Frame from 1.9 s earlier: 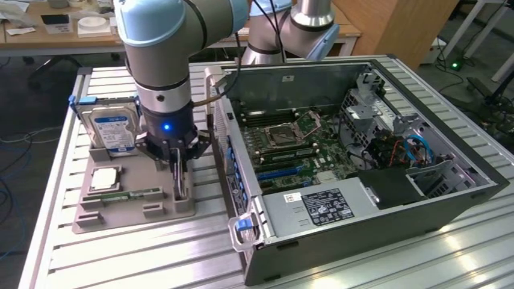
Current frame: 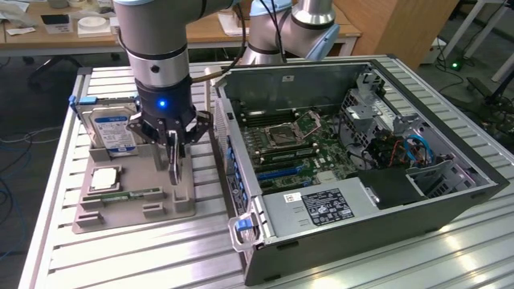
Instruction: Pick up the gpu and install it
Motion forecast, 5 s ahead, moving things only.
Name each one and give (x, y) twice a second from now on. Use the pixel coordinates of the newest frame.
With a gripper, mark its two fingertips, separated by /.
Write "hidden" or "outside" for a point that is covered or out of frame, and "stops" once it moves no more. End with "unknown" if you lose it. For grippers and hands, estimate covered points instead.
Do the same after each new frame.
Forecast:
graphics card: (174, 153) (174, 152) (173, 151) (173, 150) (171, 143) (171, 138) (171, 134) (171, 133) (170, 127) (169, 119) (167, 107)
gripper: (182, 155)/(172, 155) (182, 155)/(172, 155) (182, 155)/(172, 155) (182, 151)/(171, 152) (181, 144)/(170, 145) (179, 136)/(168, 136) (179, 134)/(168, 135) (179, 134)/(168, 135) (178, 129)/(167, 129) (177, 119)/(165, 120) (175, 109)/(163, 109)

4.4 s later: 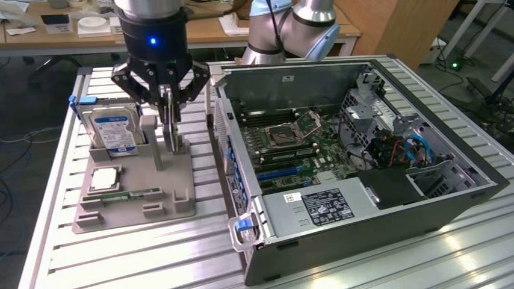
graphics card: (169, 119) (167, 110) (166, 102) (165, 96) (175, 95) (185, 94) (198, 93) (210, 92) (223, 90) (235, 89) (247, 88)
gripper: (177, 121)/(165, 122) (175, 111)/(163, 111) (174, 101)/(162, 101) (174, 99)/(161, 100) (180, 99)/(167, 99) (191, 98)/(179, 98) (202, 97)/(190, 97) (214, 96)/(203, 96) (226, 95)/(214, 95) (237, 94)/(226, 94) (248, 93)/(237, 93)

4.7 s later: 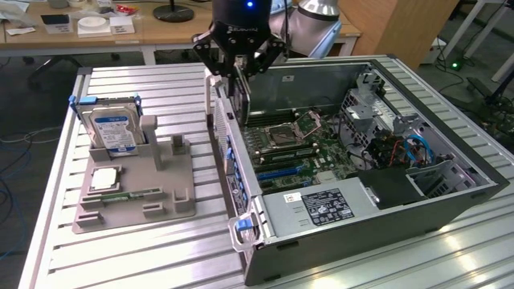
graphics card: (240, 89) (252, 88) (265, 86) (279, 84) (289, 84) (299, 83) (309, 83) (319, 83) (327, 81) (332, 80) (336, 80)
gripper: (241, 93)/(230, 94) (252, 92)/(242, 93) (264, 91)/(253, 92) (275, 90)/(264, 91) (286, 89)/(276, 90) (298, 88)/(288, 89) (307, 87)/(298, 88) (314, 87)/(305, 87) (322, 86)/(313, 87) (332, 85)/(323, 86) (336, 85)/(328, 86)

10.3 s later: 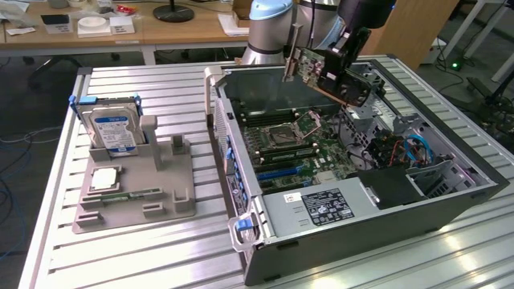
graphics card: (328, 75) (328, 75) (327, 76) (327, 77) (326, 77) (326, 79) (326, 80) (326, 81) stops

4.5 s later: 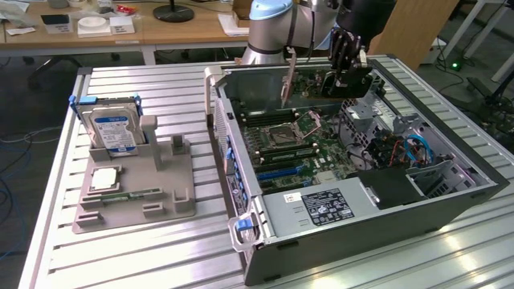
graphics card: (326, 83) (326, 85) (325, 87) (325, 89) (324, 92) (323, 95) (322, 98) (321, 101) (320, 104) stops
gripper: (331, 88)/(334, 94) (331, 89)/(334, 95) (331, 90)/(334, 96) (330, 92)/(333, 98) (329, 94)/(332, 100) (325, 96)/(328, 102) (324, 98)/(327, 105) (325, 102)/(328, 109) (324, 105)/(327, 112) (323, 108)/(326, 115) (322, 109)/(325, 116)

